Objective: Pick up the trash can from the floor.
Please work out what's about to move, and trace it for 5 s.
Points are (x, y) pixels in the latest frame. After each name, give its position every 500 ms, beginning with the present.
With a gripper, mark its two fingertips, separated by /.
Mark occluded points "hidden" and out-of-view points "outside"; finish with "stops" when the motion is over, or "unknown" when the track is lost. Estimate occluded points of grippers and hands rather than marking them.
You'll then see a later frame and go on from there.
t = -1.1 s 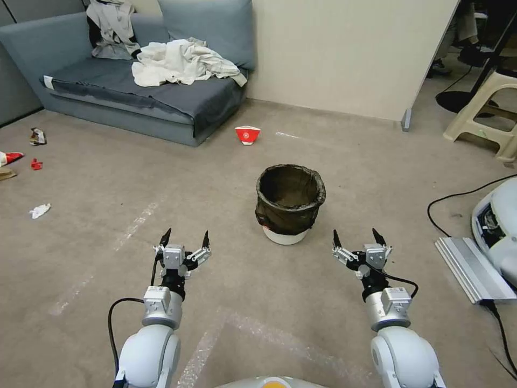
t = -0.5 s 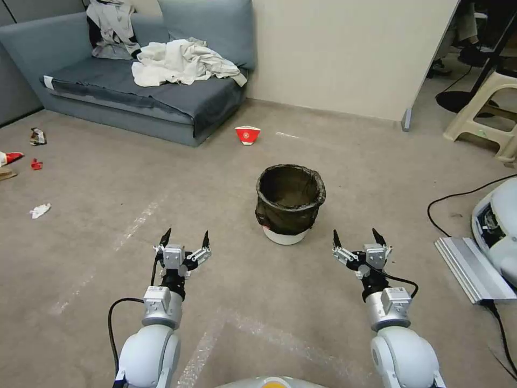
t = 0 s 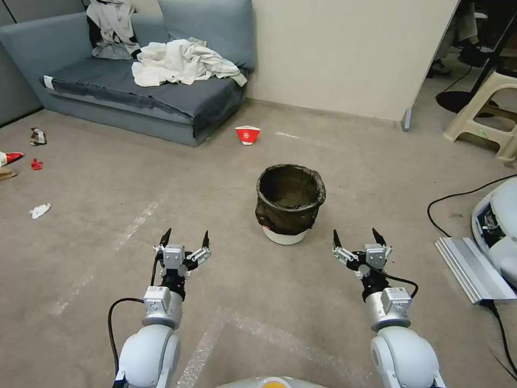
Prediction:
trash can with black liner: (290, 204) (290, 204) (290, 204) (290, 204) (289, 204) (277, 204) (251, 204) (233, 211) (231, 227) (229, 242) (228, 251)
robot's left gripper: (172, 229)/(209, 231) (120, 219)/(169, 217) (116, 219)/(166, 217) (119, 220)/(168, 217) (118, 220)/(167, 218) (118, 221)/(167, 218) (119, 222)/(168, 219) (117, 223)/(166, 220) (117, 222)/(166, 219) (118, 221)/(166, 217) (123, 219)/(170, 217)
robot's right gripper: (373, 226)/(335, 228) (376, 213)/(334, 212) (382, 213)/(337, 211) stops

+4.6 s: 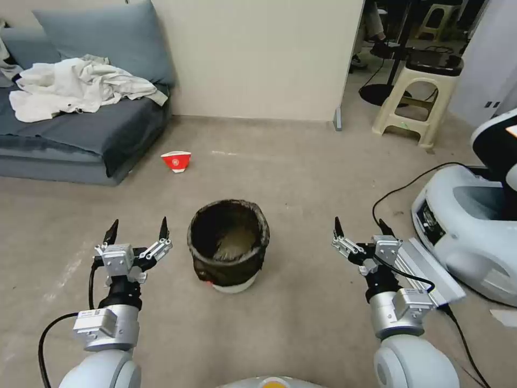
trash can with black liner: (229, 245) (228, 252) (228, 259) (228, 265) (228, 265) (228, 265) (230, 265) (234, 264) (234, 256) (235, 248) (231, 239)
robot's left gripper: (118, 221)/(166, 217) (126, 218)/(172, 216) (154, 227)/(191, 225) (171, 240)/(205, 237) (174, 245)/(208, 242) (176, 249)/(209, 246) (184, 252)/(210, 249) (195, 251)/(202, 250) (196, 251)/(201, 251) (201, 236)/(202, 236) (185, 222)/(186, 222)
robot's right gripper: (380, 217)/(336, 215) (380, 217)/(336, 215) (384, 218)/(341, 215) (388, 219)/(345, 214) (388, 219)/(345, 215) (388, 219)/(345, 215) (392, 217)/(349, 213) (391, 218)/(348, 213) (391, 218)/(348, 213) (394, 216)/(350, 212) (394, 213)/(350, 208)

